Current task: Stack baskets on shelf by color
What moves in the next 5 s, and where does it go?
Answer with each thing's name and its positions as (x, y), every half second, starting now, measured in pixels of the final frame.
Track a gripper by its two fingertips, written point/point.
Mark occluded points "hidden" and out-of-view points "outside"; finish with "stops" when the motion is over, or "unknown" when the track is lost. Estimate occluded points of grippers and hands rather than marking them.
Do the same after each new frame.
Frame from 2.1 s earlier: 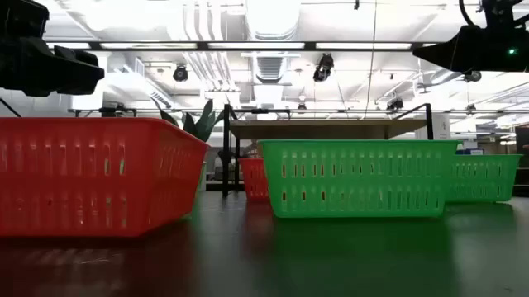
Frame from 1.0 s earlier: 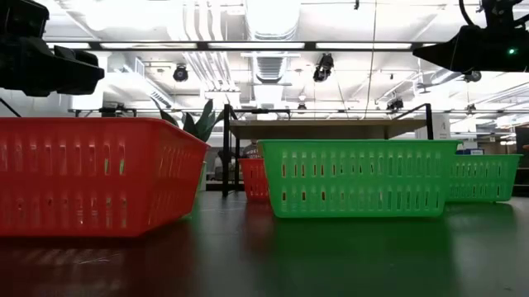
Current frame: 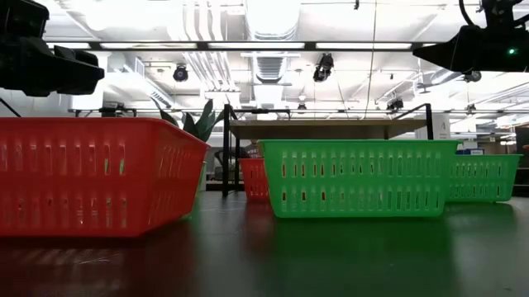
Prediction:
left gripper: (104, 74)/(103, 72) (104, 74)/(103, 72) (104, 74)/(103, 72) (105, 68)/(101, 68) (104, 42)/(88, 53) (92, 9)/(63, 32) (76, 0)/(47, 22) (73, 0)/(45, 18) (66, 0)/(40, 5) (60, 0)/(31, 0) (62, 0)/(35, 2)
right gripper: (412, 53)/(414, 54) (412, 53)/(414, 54) (412, 53)/(414, 54) (412, 52)/(415, 54) (412, 50)/(420, 55) (411, 47)/(427, 56) (412, 46)/(428, 55) (412, 46)/(428, 55) (414, 24)/(430, 38) (393, 0)/(413, 8) (387, 13)/(410, 28)

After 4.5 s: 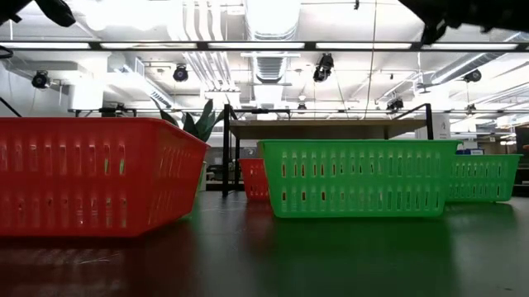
green plastic basket: (358, 178) (358, 178) (358, 178) (358, 178) (358, 178) (358, 178) (343, 174) (314, 117) (307, 85) (315, 92) (323, 99)
right gripper: (393, 0)/(413, 8) (387, 13)/(410, 28) (385, 39)/(410, 56) (401, 116)/(429, 115) (405, 134)/(431, 141) (396, 147)/(432, 153) (402, 154)/(419, 157) (373, 88)/(381, 93) (344, 56)/(353, 62) (334, 69)/(340, 74) (324, 83)/(327, 87)

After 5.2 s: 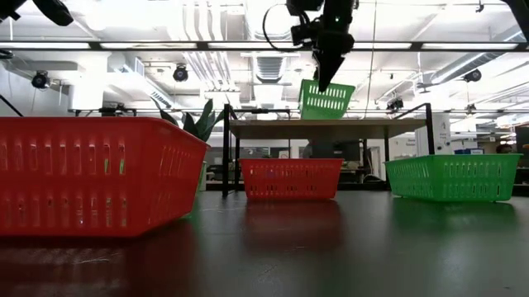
left gripper: (56, 0)/(28, 0) (56, 0)/(28, 0) (56, 0)/(28, 0) (56, 0)/(28, 0) outside outside outside (104, 23)/(107, 20) (66, 63)/(74, 53) (20, 114)/(35, 98) (2, 142)/(18, 125)
right gripper: (320, 88)/(322, 92) (317, 84)/(321, 90) (316, 62)/(318, 69) (323, 23)/(321, 29) (352, 18)/(355, 23) (384, 9)/(393, 16) (422, 1)/(434, 5) (438, 0)/(450, 0) stops

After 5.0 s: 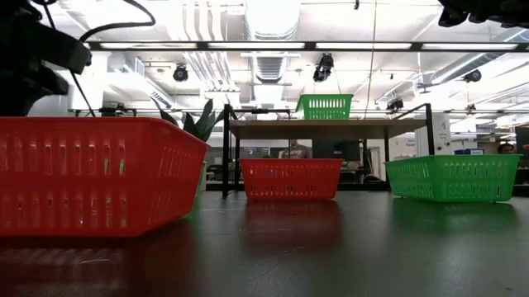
orange plastic basket: hidden hidden hidden (69, 78) (190, 27) (260, 43) (268, 84) (269, 95) (270, 103) (271, 108) (271, 108)
left gripper: (2, 142)/(18, 125) (4, 165)/(15, 158) (0, 132)/(5, 129) (40, 56)/(45, 52) outside (263, 58)/(262, 54) (266, 73)/(265, 70) (268, 85)/(267, 82) (270, 86)/(267, 82) (272, 61)/(268, 57) (275, 30)/(269, 25)
right gripper: (435, 0)/(447, 2) (435, 0)/(447, 2) (435, 0)/(447, 2) (431, 0)/(444, 4) (430, 0)/(443, 4) (426, 0)/(440, 6) (424, 0)/(438, 7) stops

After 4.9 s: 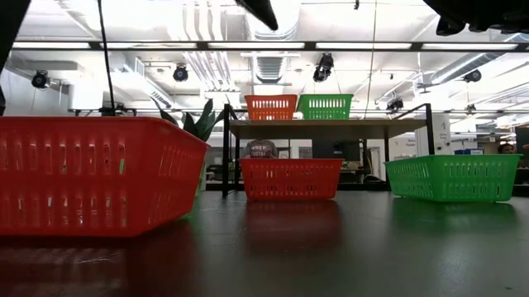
red plastic basket: (291, 179) (291, 179) (291, 179) (291, 179) (291, 179) (291, 179) (291, 179) (289, 179) (285, 177) (296, 175) (313, 102)
left gripper: (275, 30)/(269, 25) outside outside outside outside outside (209, 10)/(205, 15) (201, 6)/(198, 11) (202, 6)/(199, 11) (203, 3)/(199, 8) (203, 1)/(200, 5)
right gripper: (421, 0)/(435, 7) (427, 0)/(443, 5) (441, 2)/(460, 11) (459, 7)/(484, 23) (453, 65)/(460, 58) (387, 99)/(401, 100) (338, 135)/(359, 143) (325, 152)/(345, 163) (323, 176)/(341, 183) (323, 181)/(326, 183) (321, 97)/(324, 99)

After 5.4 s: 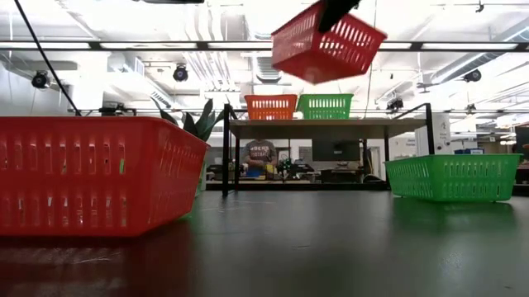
red plastic basket: (326, 44) (349, 60) (371, 76) (379, 90) (379, 102) (379, 106) stops
left gripper: (204, 0)/(201, 2) (204, 0)/(201, 2) (204, 0)/(201, 2) (204, 0)/(201, 2) (204, 0)/(201, 2) (204, 0)/(201, 2) (204, 0)/(201, 2) (204, 0)/(201, 2) (204, 3)/(201, 6) (205, 18)/(204, 23) (206, 32)/(206, 40)
right gripper: (320, 30)/(323, 32) (337, 47)/(340, 50) (354, 65)/(356, 67) (361, 82)/(362, 85) (360, 100)/(361, 102) (361, 101)/(363, 104) (367, 96)/(369, 99) (372, 87)/(376, 90) (372, 76)/(376, 79) (360, 53)/(368, 59) (348, 31)/(360, 39)

